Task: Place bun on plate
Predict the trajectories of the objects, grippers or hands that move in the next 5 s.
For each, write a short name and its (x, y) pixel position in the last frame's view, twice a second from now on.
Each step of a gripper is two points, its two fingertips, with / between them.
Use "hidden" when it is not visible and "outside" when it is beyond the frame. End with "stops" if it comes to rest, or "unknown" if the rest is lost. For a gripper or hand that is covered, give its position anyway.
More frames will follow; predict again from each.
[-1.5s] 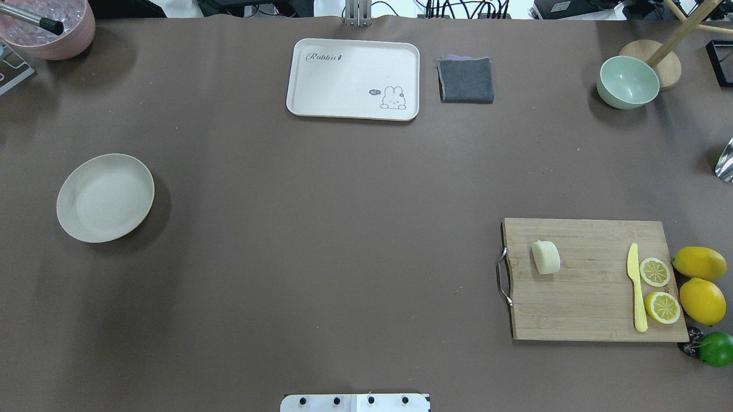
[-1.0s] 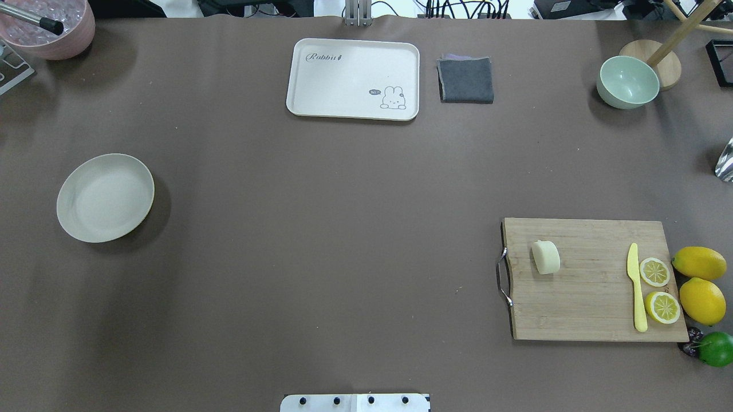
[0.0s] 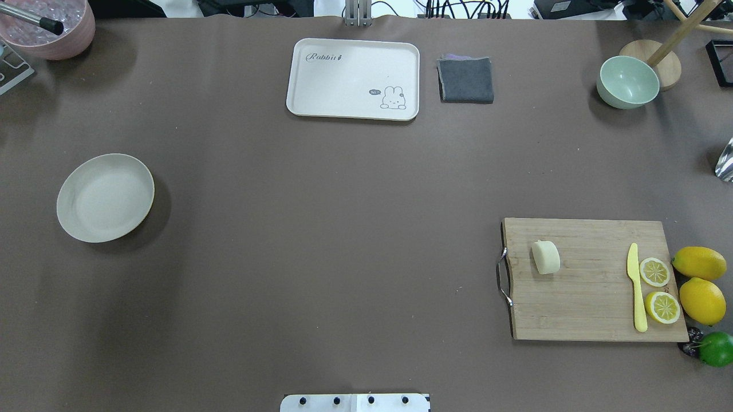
round cream plate: (105, 198) (105, 198) (105, 198) (105, 198) (105, 198) (105, 198) (105, 198) (111, 198) (157, 189) (249, 171) (343, 202)
robot's left gripper: outside outside outside outside (4, 183)/(40, 192) (33, 181)/(63, 187) (51, 188)/(76, 192) (64, 193)/(70, 194) (104, 178)/(106, 178) (232, 179)/(234, 179) (293, 204)/(295, 204)
robot's right gripper: outside outside outside outside outside outside outside outside (694, 173)/(732, 166) (594, 212)/(634, 200) (535, 254)/(576, 242)

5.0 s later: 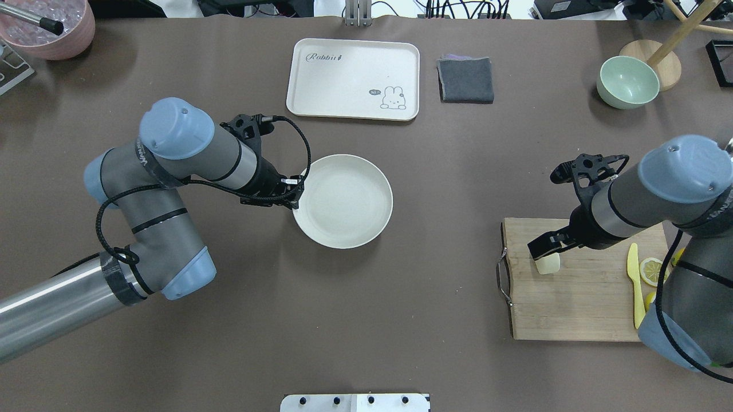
round cream plate: (342, 201) (349, 204) (356, 207) (363, 210) stops
pale steamed bun: (546, 256) (546, 256) (546, 256) (546, 256) (487, 240) (425, 224) (375, 211) (372, 212) stops
robot's left gripper: (291, 203)/(292, 203) (306, 210)/(307, 210) (313, 212)/(316, 212) (301, 210)/(324, 206) (246, 186)/(283, 178) (179, 163)/(216, 155) (141, 163)/(179, 152) (142, 162)/(180, 151) (146, 160)/(184, 149) (148, 161)/(186, 150) (105, 149)/(142, 147)
robot's right gripper: (537, 252)/(578, 241) (531, 260)/(571, 250) (539, 259)/(563, 253) (536, 253)/(540, 252) (457, 224)/(461, 223) (386, 203)/(390, 203) (374, 210)/(378, 209) (369, 212)/(376, 212) (360, 217)/(377, 216) (349, 208)/(391, 207) (443, 175)/(487, 175)

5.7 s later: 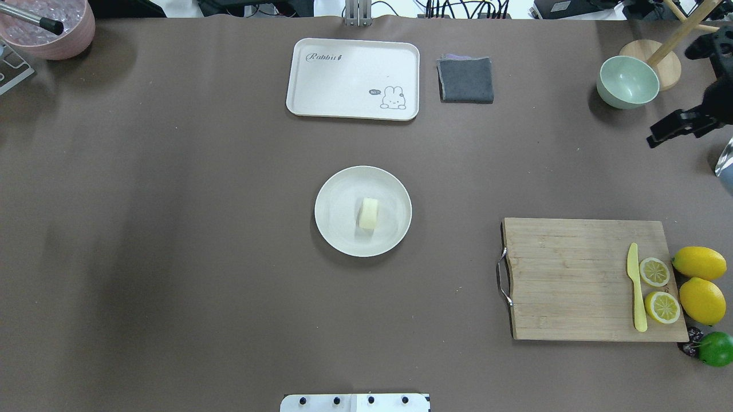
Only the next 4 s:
robot's right gripper: (650, 144)/(693, 134) outside outside outside outside outside stops

